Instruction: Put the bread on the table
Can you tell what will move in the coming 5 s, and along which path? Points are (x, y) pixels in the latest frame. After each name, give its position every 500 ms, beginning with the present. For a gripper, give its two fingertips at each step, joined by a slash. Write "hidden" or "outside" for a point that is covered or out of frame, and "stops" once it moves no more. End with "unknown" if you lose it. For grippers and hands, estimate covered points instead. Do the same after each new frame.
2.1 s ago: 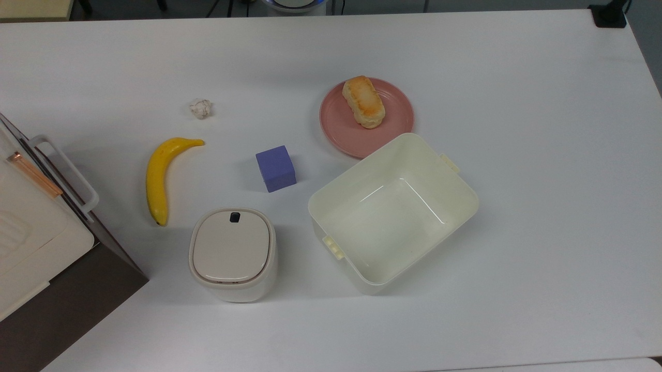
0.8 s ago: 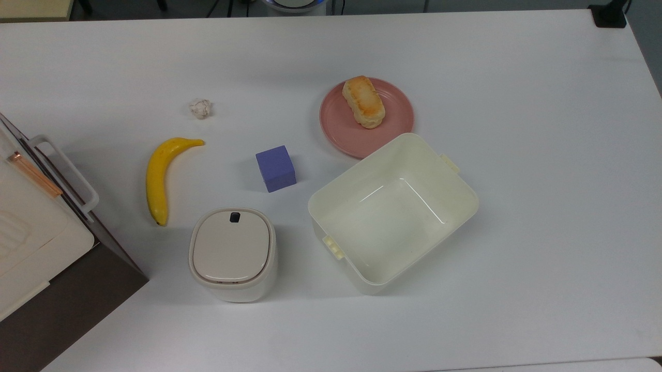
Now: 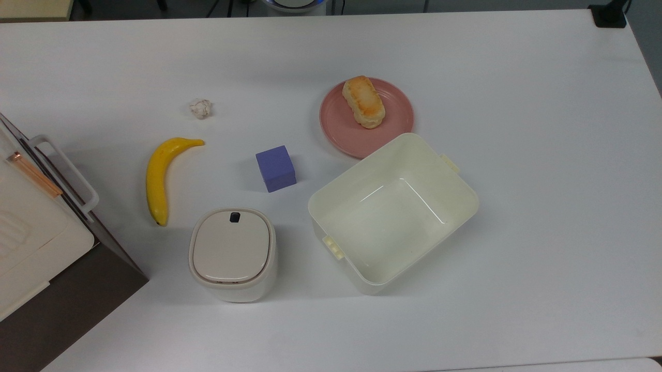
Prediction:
gripper: outside outside outside/(233, 2) (233, 19)/(290, 18) (282, 24)/(335, 18) (319, 38)/(365, 28) (322, 75)/(363, 62) (328, 83)/(362, 68) (334, 87)/(366, 71) (350, 87)/(380, 69) (354, 103)/(383, 84)

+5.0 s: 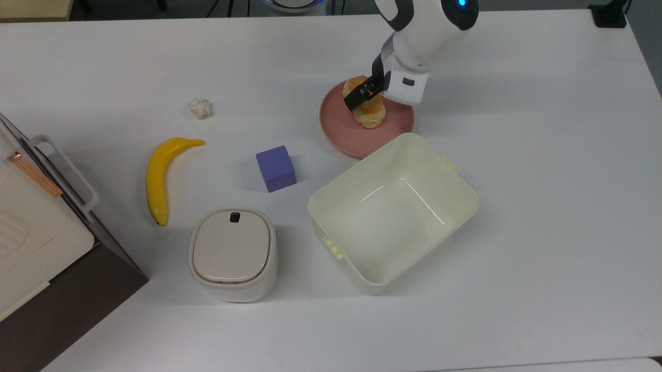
golden bread roll: (363, 102) (359, 104) (353, 106) (317, 99) (282, 99) (269, 102) (255, 106) (248, 107) stops
gripper: (354, 103)/(383, 84) (361, 103)/(371, 97) (355, 105)/(361, 101) (314, 96)/(319, 95) (278, 95)/(283, 94) (270, 96)/(275, 96) (254, 100)/(269, 97) (238, 101)/(278, 94) (226, 90)/(273, 93) (206, 40)/(262, 47) outside

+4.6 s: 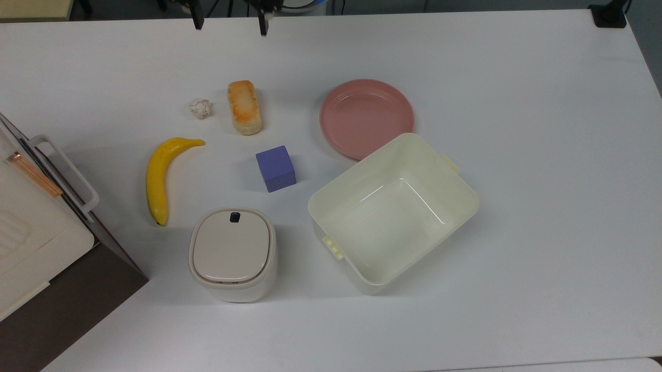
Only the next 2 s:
gripper: (205, 30)/(262, 36) outside outside outside outside

